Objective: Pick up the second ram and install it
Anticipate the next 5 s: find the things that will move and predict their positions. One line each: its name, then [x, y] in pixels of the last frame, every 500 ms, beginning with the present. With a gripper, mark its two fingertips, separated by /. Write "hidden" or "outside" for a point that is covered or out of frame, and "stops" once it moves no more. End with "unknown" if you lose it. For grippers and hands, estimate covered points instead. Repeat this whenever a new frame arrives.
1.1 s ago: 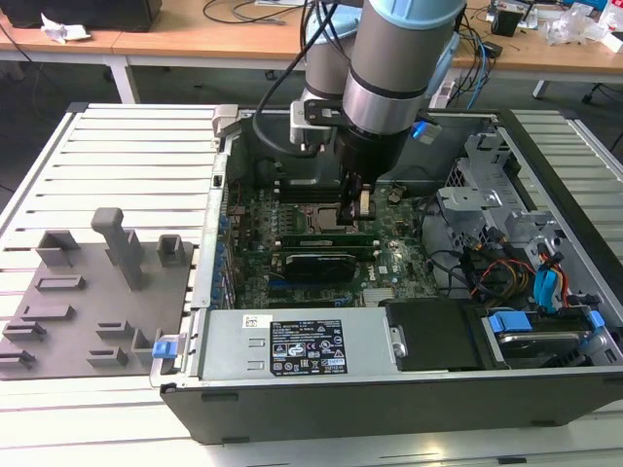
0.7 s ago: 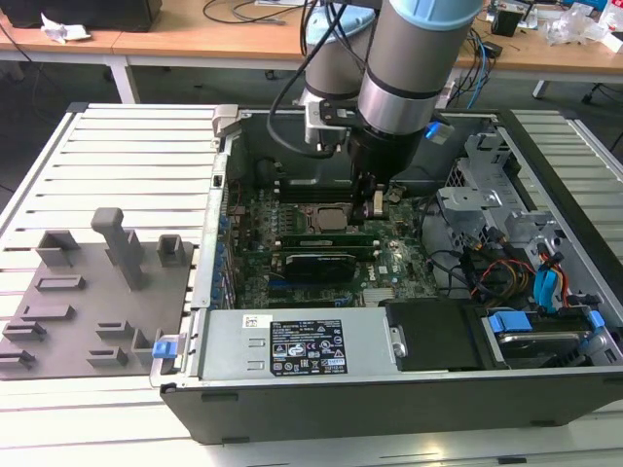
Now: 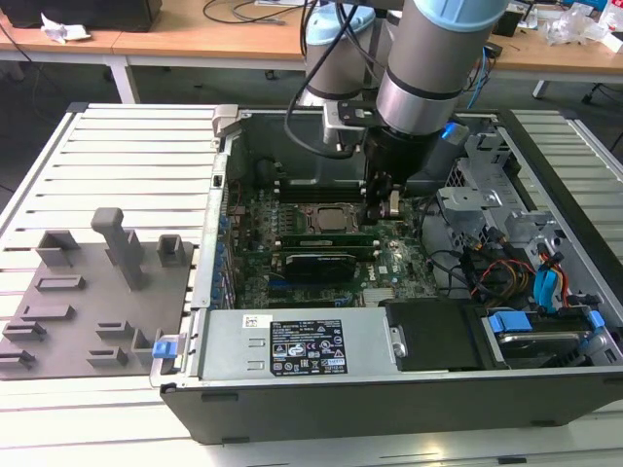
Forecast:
robot gripper: [370, 223]/[369, 218] [378, 223]/[377, 219] [380, 225]/[379, 221] [375, 229]/[374, 225] [370, 233]/[369, 229] [369, 236]/[368, 232] [370, 234]/[369, 229] [372, 230]/[371, 225] [358, 230]/[358, 225] [345, 231]/[344, 226] [332, 232]/[331, 227]

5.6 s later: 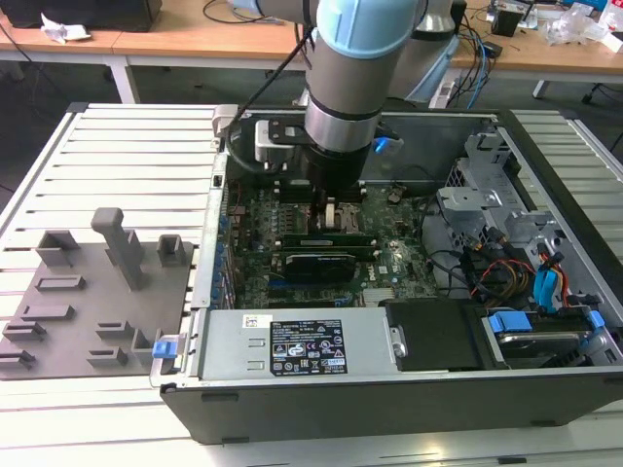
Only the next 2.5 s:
robot gripper: [315, 233]/[315, 228] [308, 235]/[308, 230] [300, 237]/[300, 232] [309, 232]/[309, 227] [322, 224]/[321, 219] [335, 217]/[334, 212]

